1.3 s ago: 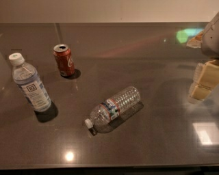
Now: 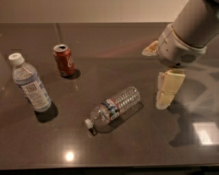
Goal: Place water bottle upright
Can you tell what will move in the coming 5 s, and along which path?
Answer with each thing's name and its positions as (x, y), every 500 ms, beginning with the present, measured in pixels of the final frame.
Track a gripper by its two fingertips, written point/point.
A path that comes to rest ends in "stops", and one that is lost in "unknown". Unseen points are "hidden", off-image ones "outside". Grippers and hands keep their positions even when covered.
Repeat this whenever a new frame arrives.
clear plastic water bottle: (114, 107) (114, 107) (114, 107) (114, 107) (114, 107) (114, 107) (114, 107) (115, 105) (118, 96) (128, 77) (135, 60)
robot gripper with yellow fingers: (160, 107)/(143, 53) (145, 114)/(122, 64) (136, 120)/(110, 72) (131, 124)/(104, 78) (129, 127)/(101, 81) (127, 130)/(99, 85) (120, 124)/(101, 93) (115, 117)/(105, 98) (117, 106)/(109, 88) (125, 85)/(121, 68) (129, 66)/(131, 50)

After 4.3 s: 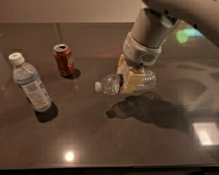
clear plastic water bottle: (126, 83) (133, 66) (134, 53) (135, 48) (138, 50) (141, 56) (143, 61) (143, 64) (142, 66) stops
robot gripper with yellow fingers: (124, 91)/(118, 74) (128, 73)/(128, 56) (129, 60)/(131, 45) (129, 54)/(134, 41) (131, 54)/(138, 43) (135, 60)/(142, 50) (137, 64)/(144, 55) (137, 67)/(144, 59) (137, 70)/(144, 62) (136, 72)/(143, 63) (136, 72)/(143, 63)

